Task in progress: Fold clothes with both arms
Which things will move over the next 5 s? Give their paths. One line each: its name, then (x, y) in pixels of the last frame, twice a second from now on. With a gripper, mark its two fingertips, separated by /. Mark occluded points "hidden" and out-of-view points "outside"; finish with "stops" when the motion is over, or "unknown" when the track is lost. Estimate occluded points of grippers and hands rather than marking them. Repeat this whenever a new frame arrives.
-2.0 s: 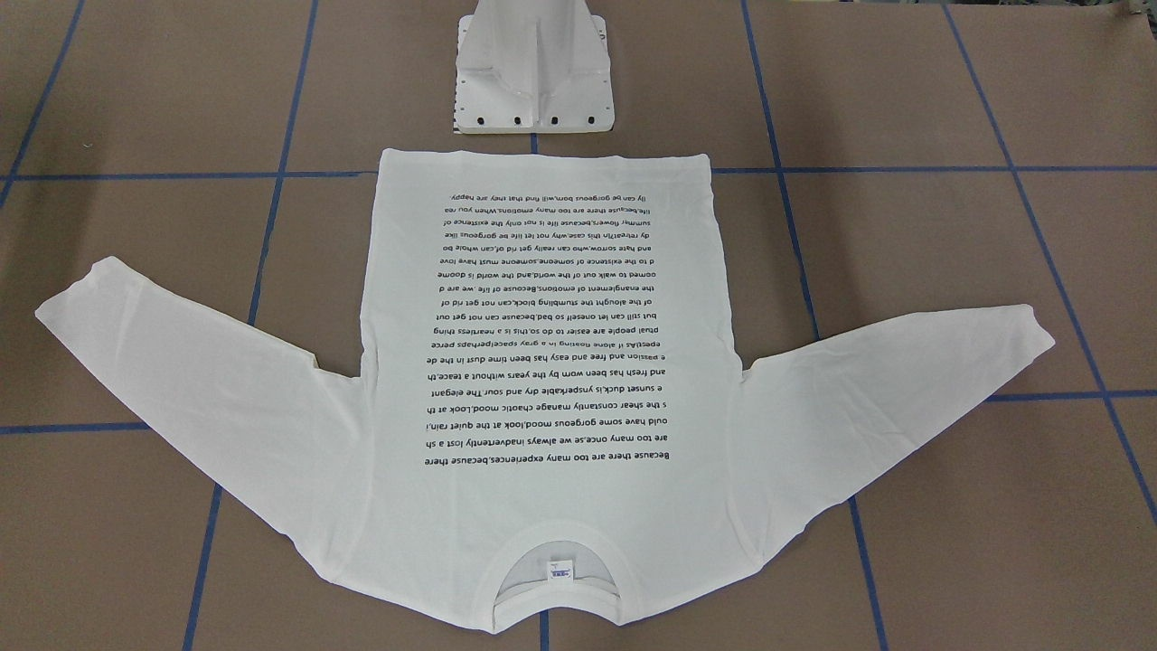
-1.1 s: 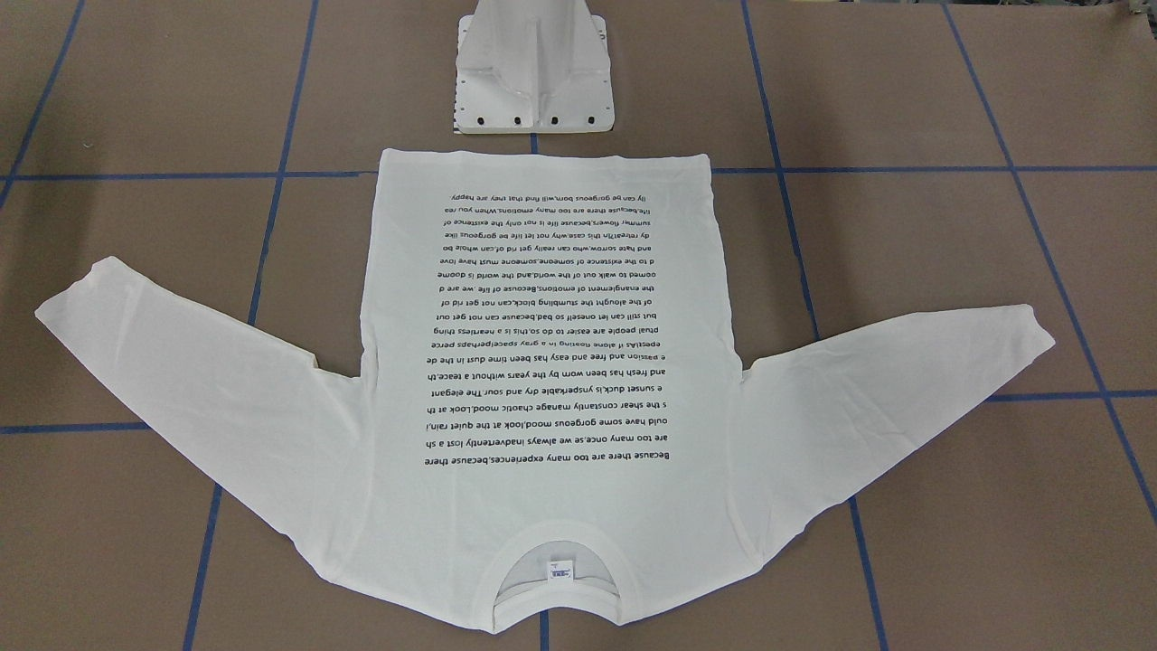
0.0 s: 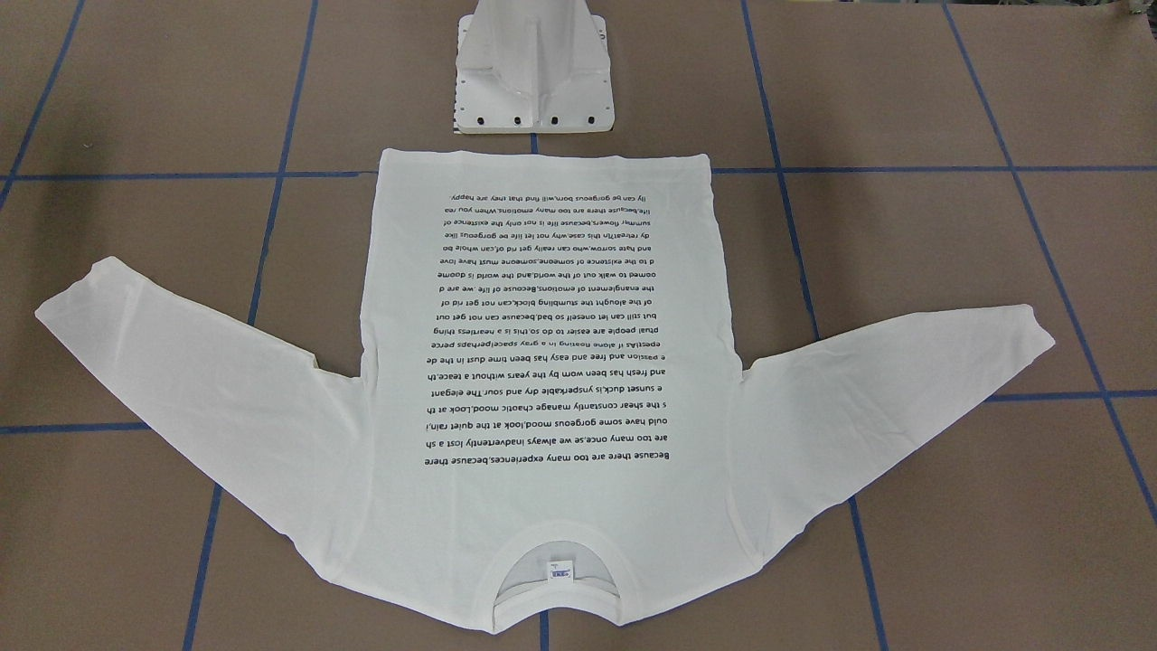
white long-sleeve printed shirt: (546, 401) (546, 401) (546, 401) (546, 401) (546, 401) (546, 401) (546, 401) (550, 402) (558, 404) (570, 405) (589, 404)
robot's right gripper: outside (69, 313)/(9, 315) (61, 324)/(15, 327) (66, 320)/(27, 322) (69, 316)/(33, 319) (69, 317)/(38, 319) (56, 319)/(54, 319) (63, 337)/(61, 337) (114, 376)/(112, 375) (260, 379)/(257, 379) (508, 439)/(505, 439)

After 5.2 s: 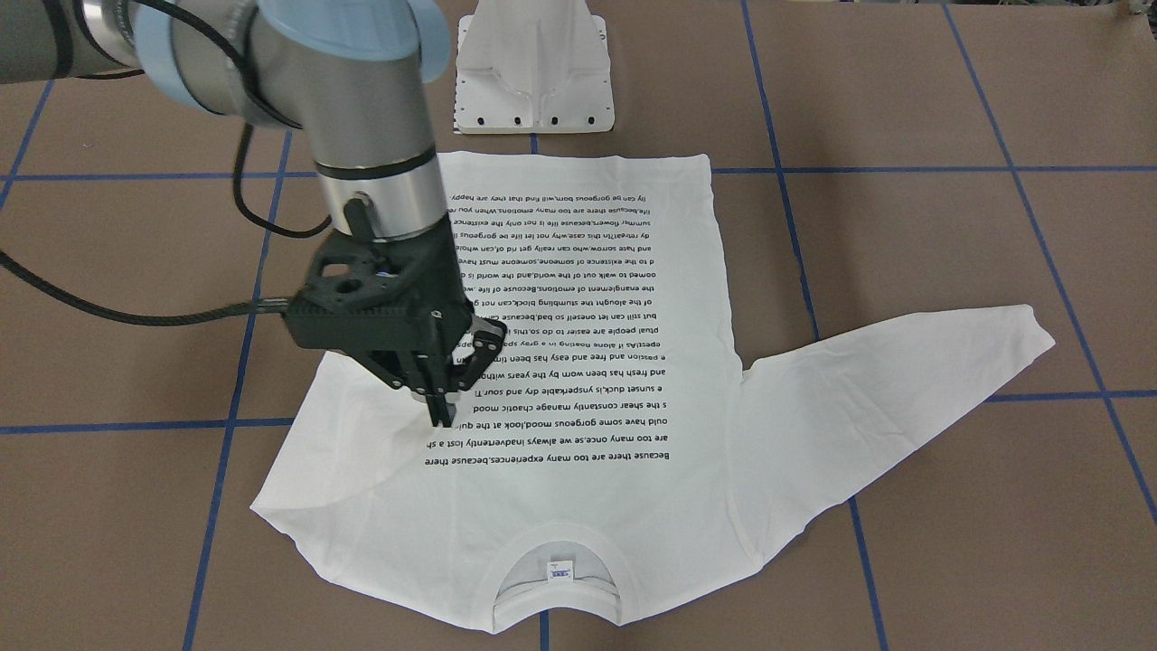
robot's left gripper: outside outside outside outside outside/(1135, 221) (1112, 288)/(1046, 271) (1068, 314)/(1015, 307) (1055, 325)/(1009, 319) (1040, 322)/(995, 316) (1033, 320)/(992, 313) (1007, 318)/(1005, 317)
robot's right gripper: (573, 445)/(571, 445) (691, 405)/(670, 404) (735, 387)/(657, 383) (629, 439)/(537, 429) (353, 450)/(252, 463) (134, 393)/(31, 418) (111, 381)/(8, 406) (107, 379)/(3, 404) stops

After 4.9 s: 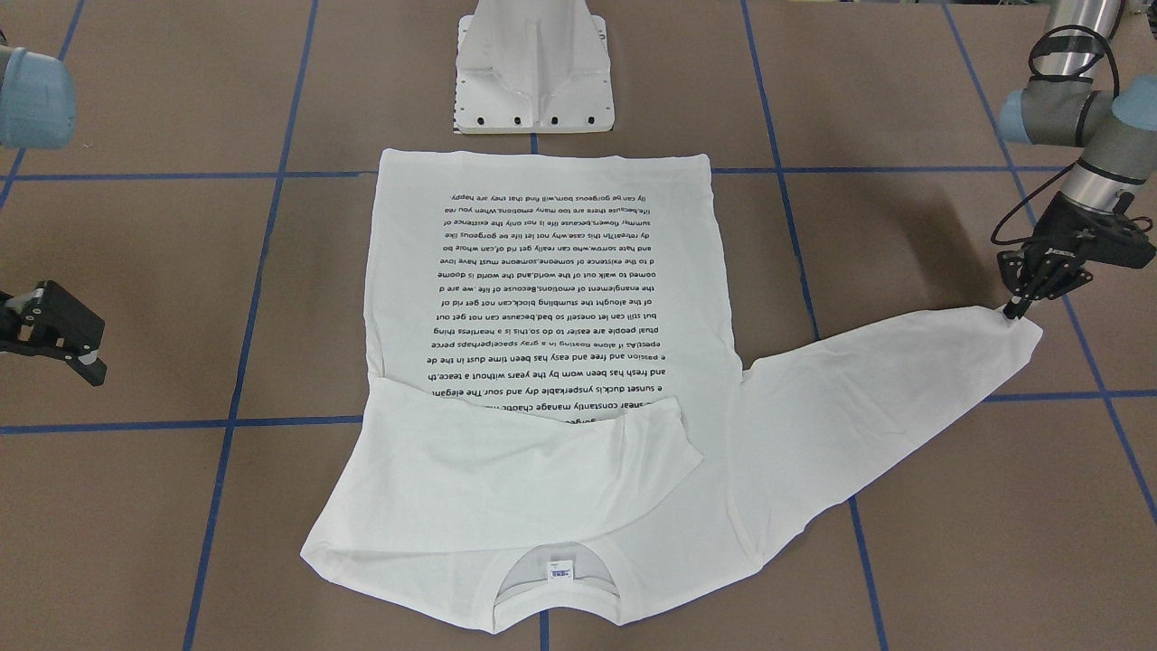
white long-sleeve printed shirt: (604, 401) (596, 401) (588, 401) (569, 401) (557, 399) stops
robot's left gripper: (1012, 319)/(1005, 318) (981, 318)/(979, 318) (896, 343)/(894, 342) (774, 367)/(772, 367) (635, 370)/(633, 369) (498, 364)/(496, 364) (451, 326)/(425, 317) (505, 331)/(435, 305) (678, 368)/(607, 330) (798, 384)/(727, 339) (813, 379)/(742, 334)
robot's right gripper: (99, 379)/outside (97, 375)/outside (94, 371)/outside (91, 371)/outside (90, 372)/outside (90, 372)/outside (91, 371)/outside (179, 362)/(86, 386) (349, 361)/(265, 376) (491, 386)/(414, 391) (531, 390)/(462, 391)

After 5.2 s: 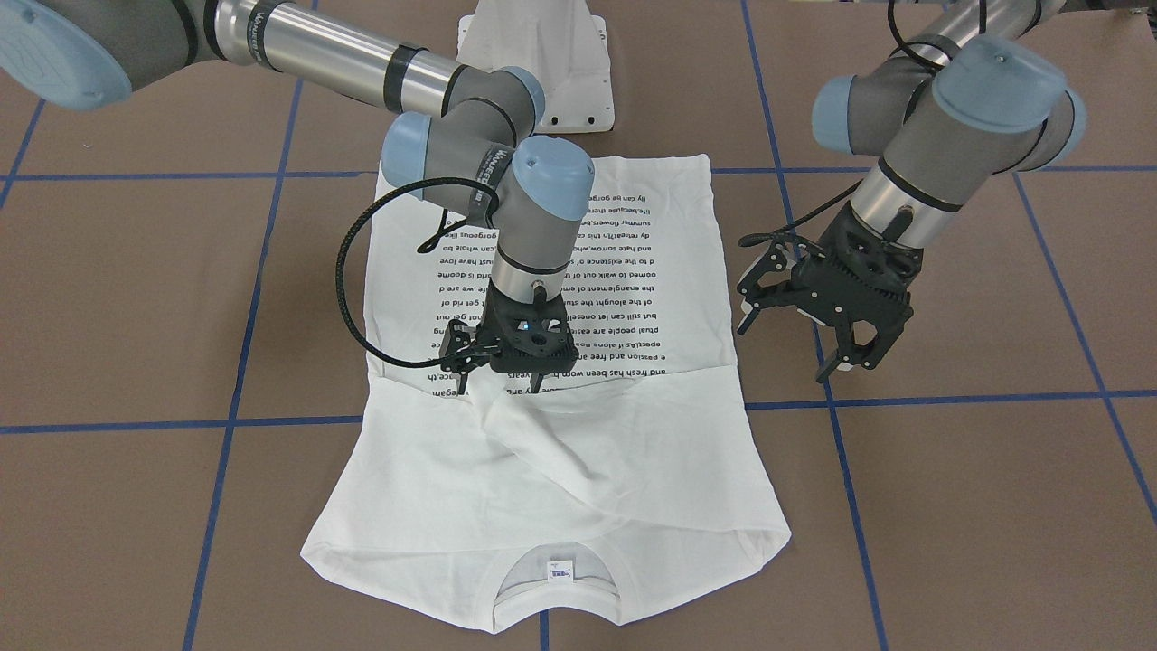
robot's left gripper: (814, 377)/(743, 333) (814, 376)/(744, 333) (813, 375)/(742, 332) (809, 373)/(739, 330) (795, 351)/(725, 313) (760, 247)/(699, 220) (744, 191)/(689, 178) (735, 167)/(685, 160) (722, 166)/(693, 163) (713, 169)/(685, 166) (702, 173)/(684, 171)
robot's right gripper: (530, 390)/(462, 391) (499, 387)/(435, 388) (455, 405)/(392, 411) (373, 448)/(301, 465) (362, 386)/(280, 407) (346, 259)/(272, 265) (367, 177)/(302, 178) (374, 167)/(310, 169) stops

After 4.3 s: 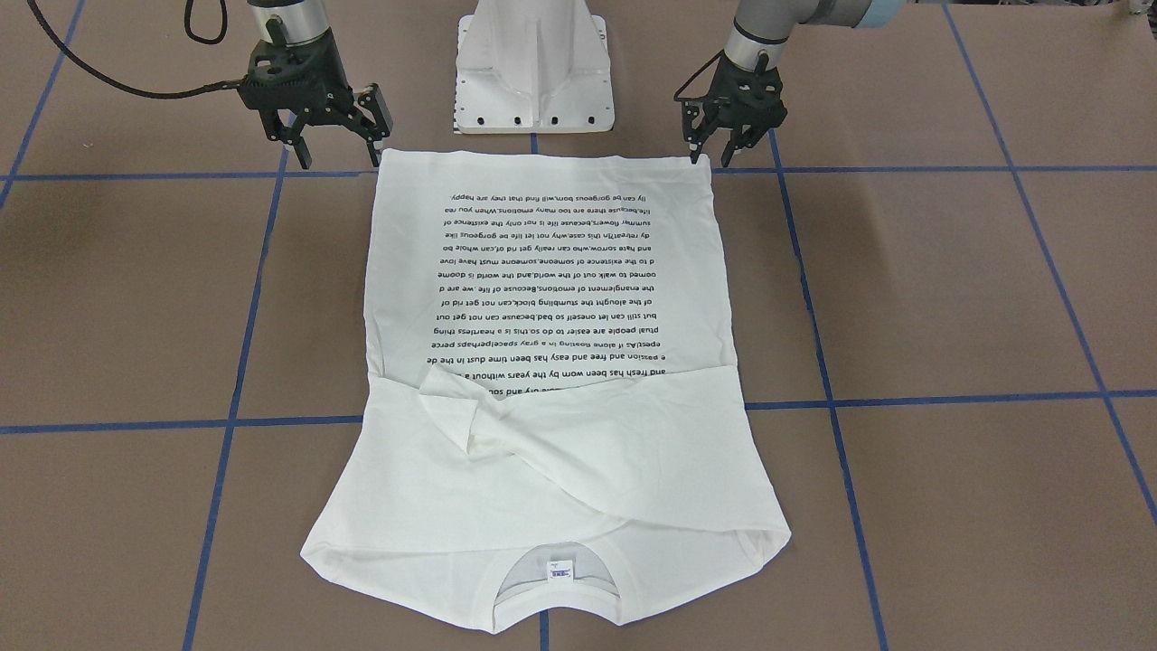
white long-sleeve printed shirt: (550, 398) (550, 398) (550, 398) (550, 397) (550, 395) (550, 394) (550, 394) (550, 394) (548, 373) (546, 351) (544, 329)
robot's left gripper: (718, 167)/(689, 164) (705, 172)/(680, 170) (696, 172)/(695, 172) (685, 154)/(684, 154) (675, 141)/(674, 141) (680, 147)/(679, 146) (684, 150)/(683, 150) (687, 152)/(685, 152) (687, 152)/(686, 152) (687, 150)/(686, 149) (690, 71)/(689, 71)
robot's right gripper: (377, 166)/(313, 168) (377, 165)/(313, 168) (380, 164)/(316, 166) (392, 158)/(332, 160) (395, 163)/(343, 166) (396, 164)/(355, 166) (399, 163)/(362, 166) (403, 161)/(373, 164) (400, 162)/(383, 164) (391, 152)/(389, 153) (365, 89)/(363, 89)

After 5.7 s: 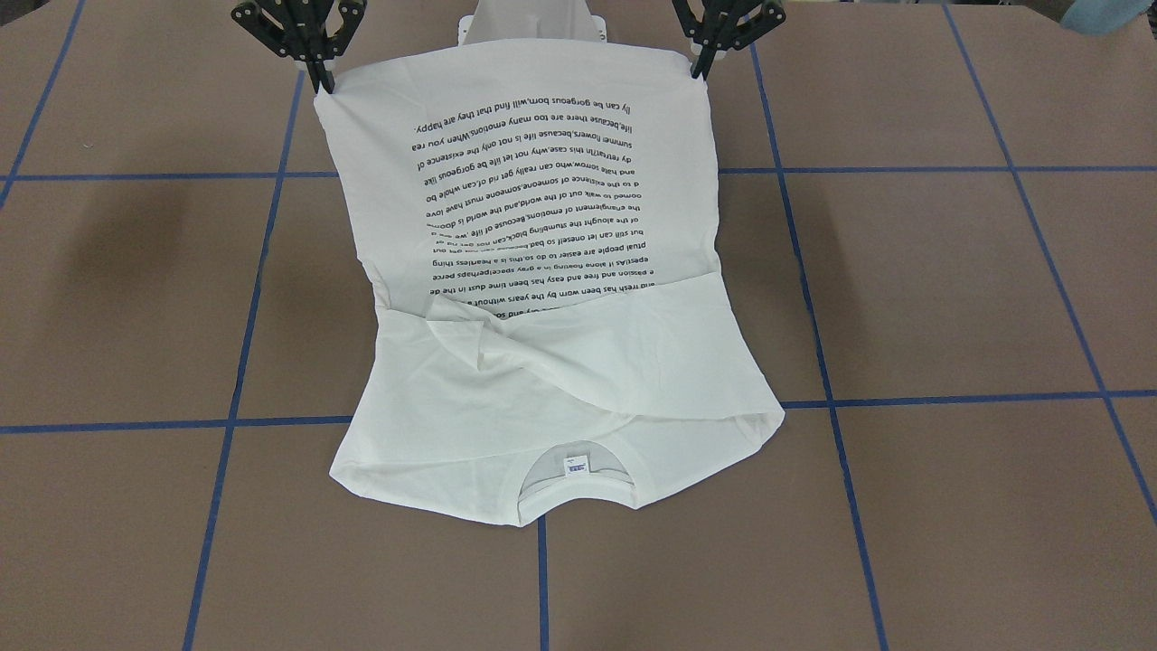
white long-sleeve printed shirt: (550, 288) (554, 329) (558, 370) (560, 389) (560, 389) (560, 389) (560, 389) (560, 389) (567, 391) (576, 394) (585, 398)
robot's left gripper: (696, 75)/(695, 75) (754, 210)/(752, 210) (767, 338)/(765, 338) (767, 425)/(766, 425) (762, 437)/(760, 437) (781, 412)/(739, 400) (787, 319)/(726, 299) (747, 288)/(692, 273) (727, 281)/(685, 270) (715, 283)/(706, 281) (791, 335)/(788, 334)
robot's right gripper: (329, 91)/(326, 91) (309, 208)/(306, 208) (361, 374)/(358, 373) (376, 458)/(373, 458) (375, 463)/(370, 463) (412, 455)/(346, 456) (385, 426)/(305, 432) stops

